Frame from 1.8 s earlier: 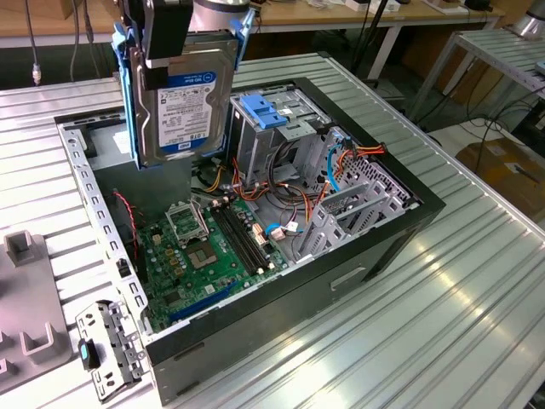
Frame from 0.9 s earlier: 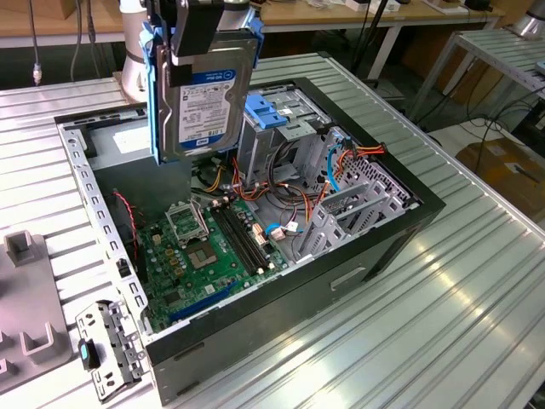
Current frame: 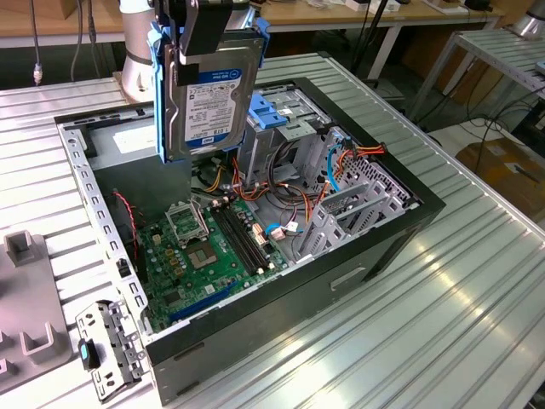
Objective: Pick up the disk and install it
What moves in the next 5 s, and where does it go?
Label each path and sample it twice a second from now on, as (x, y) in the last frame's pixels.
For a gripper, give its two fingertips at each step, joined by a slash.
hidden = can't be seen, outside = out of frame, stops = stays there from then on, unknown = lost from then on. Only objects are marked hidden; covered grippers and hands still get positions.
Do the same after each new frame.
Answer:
hard disk in blue caddy: (208, 94) (208, 94) (209, 96) (212, 100) (215, 104) (219, 107) (223, 109) (229, 108) (232, 109) (235, 111) (238, 112)
gripper: (176, 67)/(187, 83) (177, 67)/(187, 83) (178, 68)/(189, 85) (181, 73)/(192, 90) (185, 78)/(196, 95) (189, 82)/(200, 100) (194, 83)/(206, 100) (201, 81)/(213, 99) (201, 81)/(213, 99) (202, 77)/(214, 94) (202, 76)/(214, 93)

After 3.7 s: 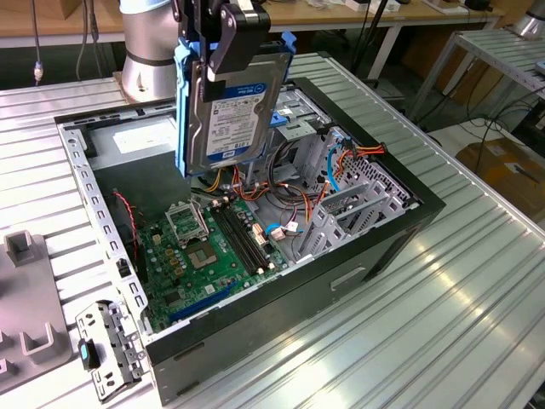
hard disk in blue caddy: (231, 108) (233, 110) (236, 111) (239, 113) (246, 115) (271, 119) (291, 116) (308, 125) (323, 133) (336, 132) (348, 131)
gripper: (201, 81)/(213, 99) (202, 81)/(214, 99) (202, 75)/(214, 92) (205, 78)/(217, 96) (218, 90)/(232, 109) (246, 91)/(260, 109) (269, 88)/(284, 105) (285, 98)/(300, 115) (307, 107)/(323, 125) (332, 105)/(348, 122) (340, 104)/(356, 121)

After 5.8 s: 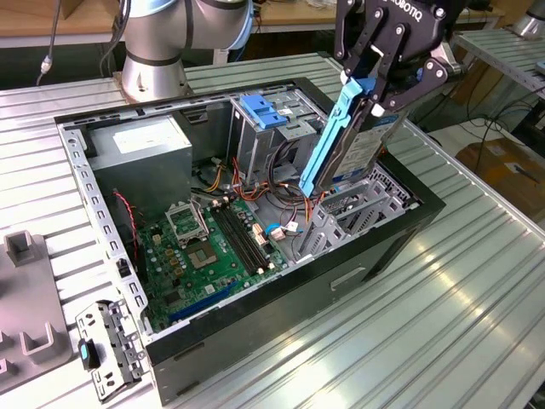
hard disk in blue caddy: (356, 136) (363, 141) (369, 145) (375, 149) (378, 152) (375, 156) (373, 159) (372, 161) (371, 163) stops
gripper: (346, 110)/(363, 126) (352, 112)/(368, 129) (362, 119)/(379, 136) (369, 124)/(385, 140) (372, 128)/(387, 143) (369, 133)/(384, 149) (366, 135)/(382, 151) (365, 139)/(380, 155) stops

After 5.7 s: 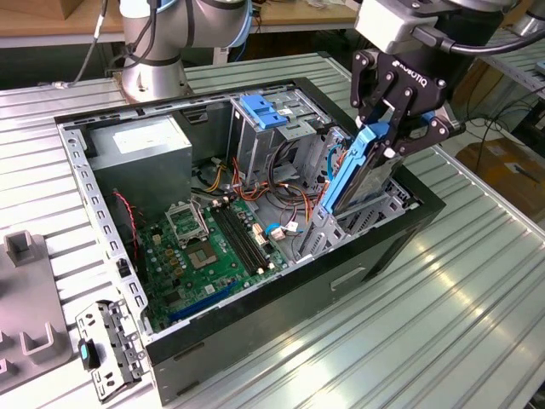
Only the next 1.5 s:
hard disk in blue caddy: (369, 166) (357, 187) (341, 215) (341, 215)

